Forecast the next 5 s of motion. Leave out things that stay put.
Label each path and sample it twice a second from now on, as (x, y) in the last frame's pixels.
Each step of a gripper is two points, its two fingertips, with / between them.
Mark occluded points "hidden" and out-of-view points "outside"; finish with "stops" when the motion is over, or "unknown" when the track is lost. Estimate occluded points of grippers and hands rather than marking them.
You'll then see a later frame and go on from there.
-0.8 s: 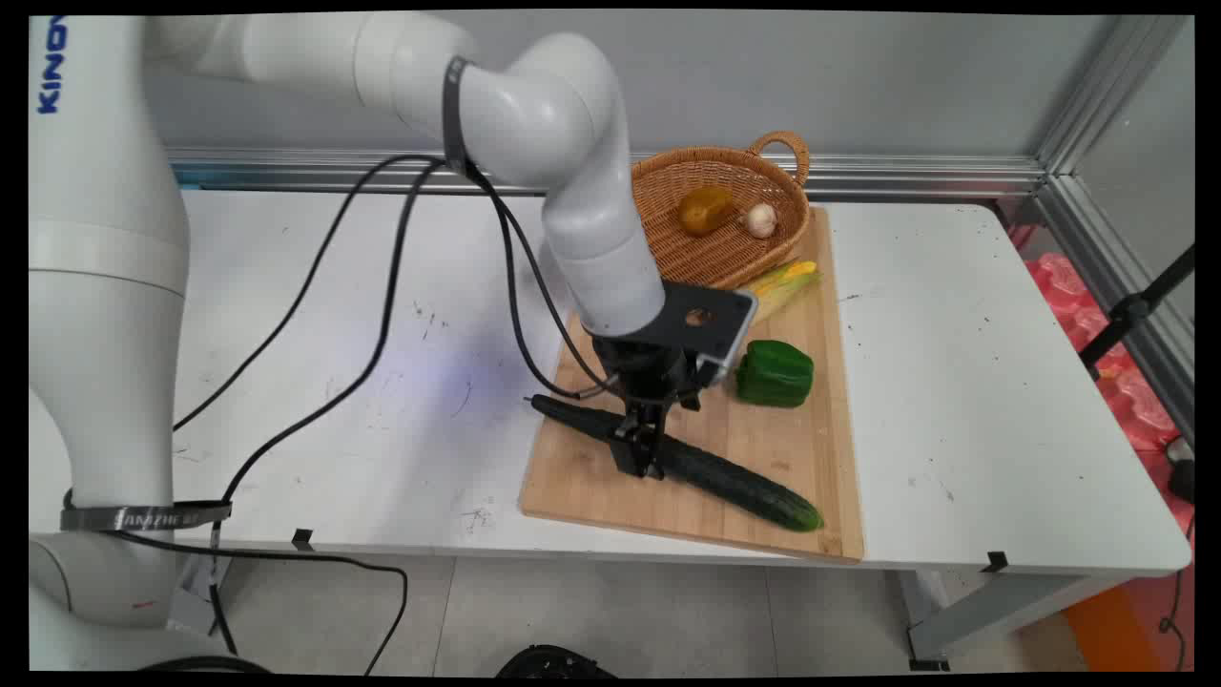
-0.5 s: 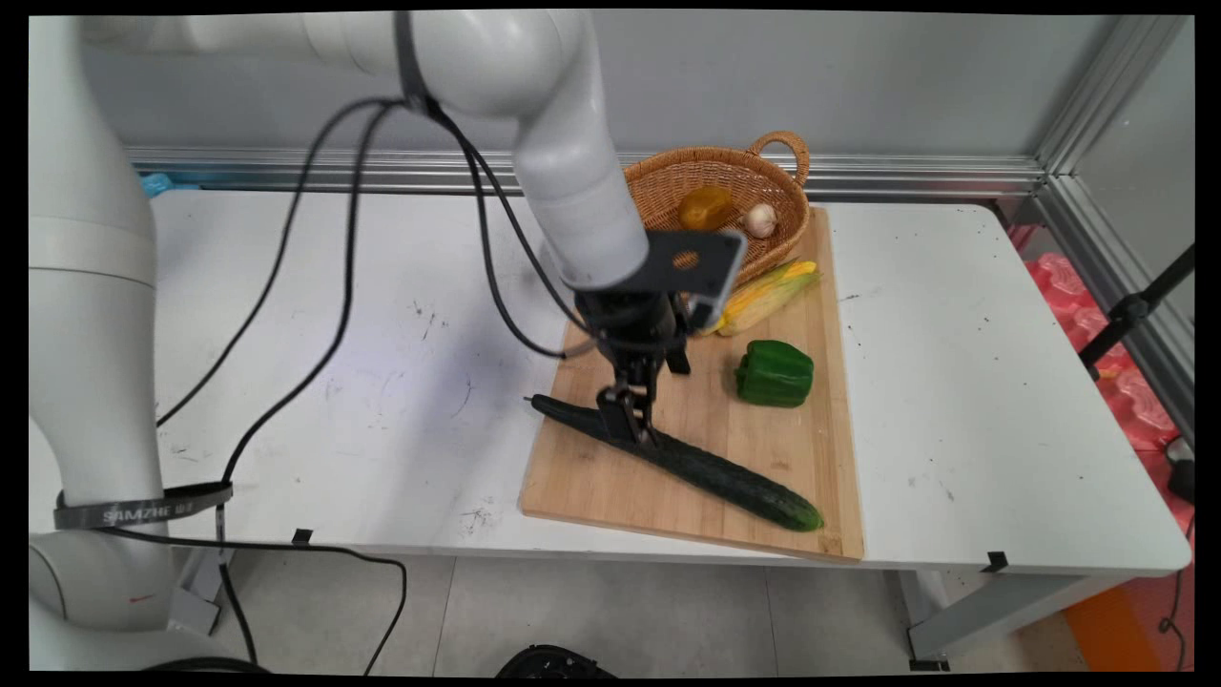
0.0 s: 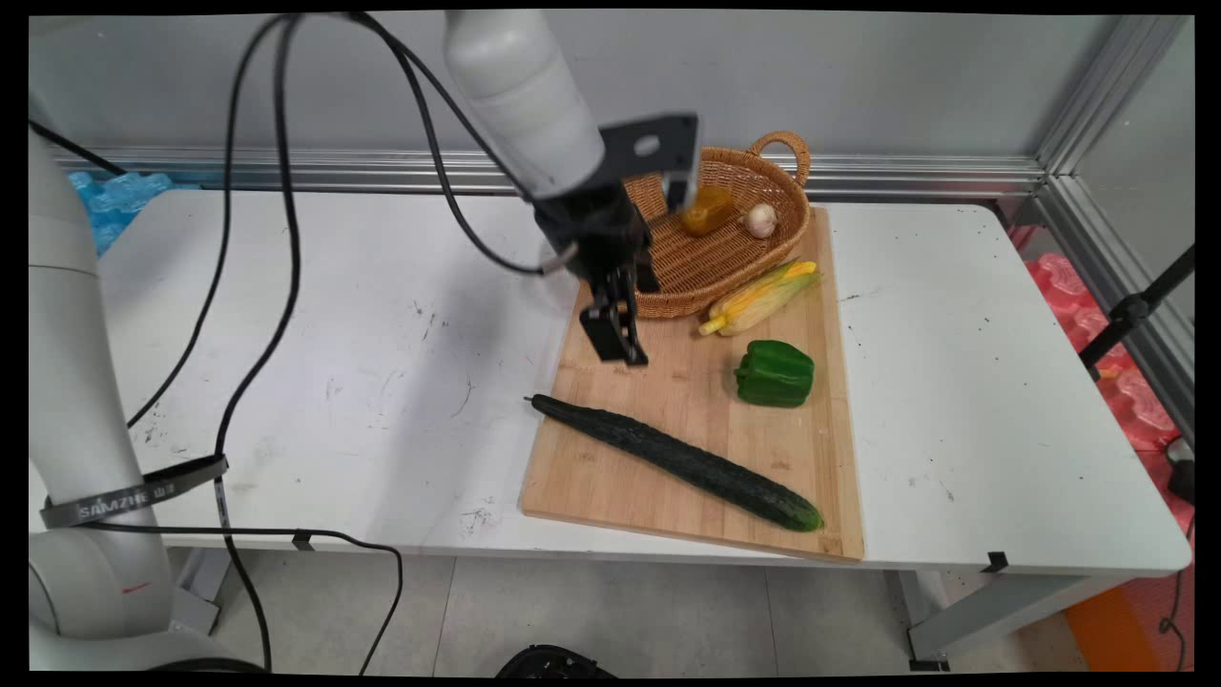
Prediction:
yellow-brown potato: (706, 210) (706, 210) (706, 210) (706, 210) (706, 210) (706, 210) (710, 211) (707, 198) (702, 193) (682, 229) (660, 283)
black robot gripper: (633, 365)/(653, 290) (639, 279)/(636, 221) (656, 219)/(633, 181) (692, 207)/(660, 181) (720, 214)/(684, 188) (735, 222)/(696, 194) (737, 222)/(706, 199) (730, 209)/(705, 188) (723, 208)/(701, 184) (691, 250)/(682, 215) (660, 307)/(667, 265)

